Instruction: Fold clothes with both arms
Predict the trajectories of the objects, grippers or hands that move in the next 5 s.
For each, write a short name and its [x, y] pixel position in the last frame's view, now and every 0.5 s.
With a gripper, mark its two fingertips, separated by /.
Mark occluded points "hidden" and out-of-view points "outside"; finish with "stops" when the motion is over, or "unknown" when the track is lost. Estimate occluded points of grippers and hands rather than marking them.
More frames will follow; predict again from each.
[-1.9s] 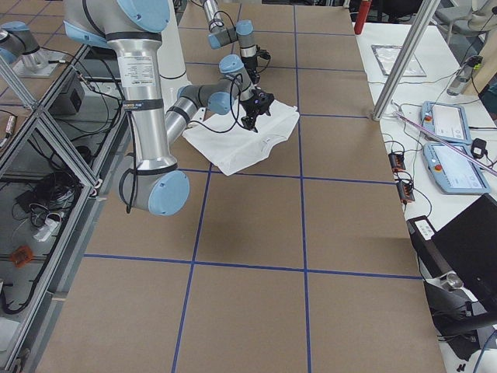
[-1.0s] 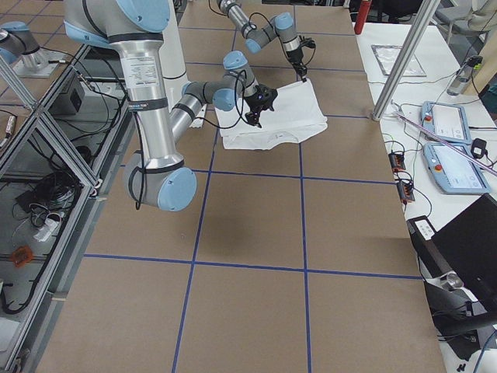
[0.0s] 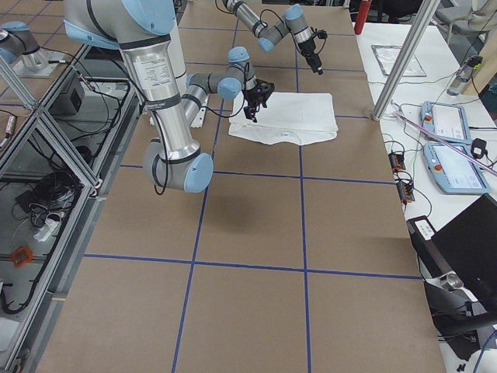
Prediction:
robot's left gripper: [316, 74]/[321, 76] [307, 64]/[311, 65] stops
robot's right gripper: [265, 109]/[256, 122] [248, 108]/[246, 120] [237, 115]/[238, 125] [235, 116]/[236, 125] [237, 127]/[240, 135] [237, 131]/[241, 140] [241, 118]/[235, 129] [245, 114]/[234, 124] [246, 118]/[233, 127] [242, 124]/[229, 132] [240, 126]/[229, 134]

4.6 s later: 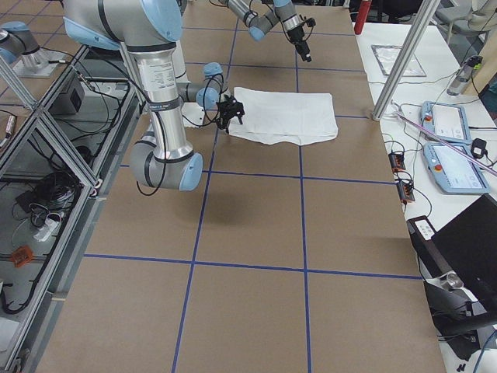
white shirt: [284, 117] [285, 117] [285, 117] [285, 117] [284, 118] [284, 118] [283, 118] [280, 118] [276, 117] stops
robot's left gripper: [305, 62]/[310, 63] [306, 61]/[310, 62] [306, 61]/[310, 62] [304, 62]/[308, 62] [268, 77]/[274, 76] [239, 85]/[245, 85] [233, 91]/[239, 93] [233, 93]/[237, 95] [235, 93]/[235, 93] [225, 81]/[225, 81] [237, 75]/[237, 74]
robot's right gripper: [241, 125]/[229, 133] [240, 127]/[230, 134] [236, 130]/[235, 131] [237, 128]/[236, 129] [235, 129]/[234, 130] [235, 130]/[234, 131] [235, 130]/[234, 131] [235, 130]/[234, 131] [234, 129]/[233, 130] [223, 120]/[221, 121] [237, 109]/[236, 110]

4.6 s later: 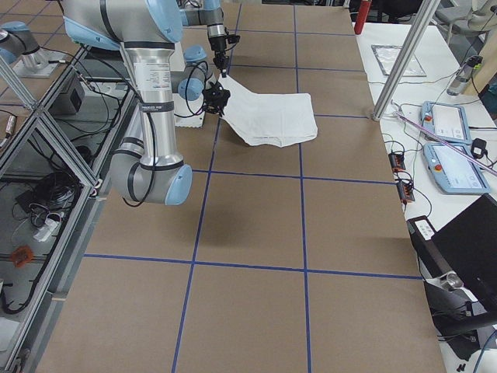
white shirt: [270, 116] [277, 117] [281, 118] [286, 118] [289, 117] stops
robot's left gripper: [225, 78]/[225, 78] [246, 74]/[246, 74] [275, 77]/[275, 77] [288, 80]/[288, 80] [304, 84]/[305, 84] [319, 73]/[325, 75] [316, 63]/[320, 67] [311, 40]/[309, 44] [310, 10]/[306, 16] outside outside
robot's right gripper: [223, 116]/[222, 116] [246, 109]/[245, 110] [275, 108]/[274, 109] [294, 110]/[293, 111] [313, 118]/[310, 121] [340, 124]/[332, 137] [336, 139]/[329, 155] [327, 174]/[323, 194] [317, 211]/[317, 237] [303, 221]/[303, 247] [300, 218]/[302, 243]

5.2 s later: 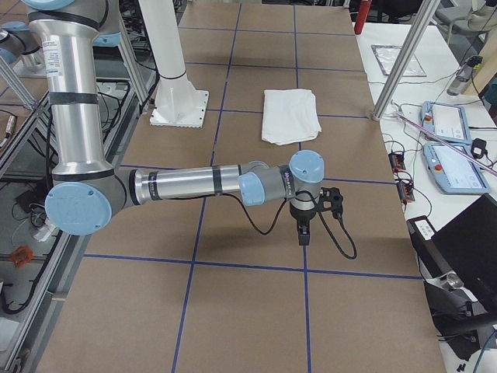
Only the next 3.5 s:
robot's right gripper: [300, 217]/[302, 242] [297, 216]/[301, 240] [296, 215]/[299, 239] [291, 223]/[292, 247] [288, 225]/[289, 249] [281, 221]/[282, 246] [277, 218]/[278, 243] [275, 217]/[276, 242]

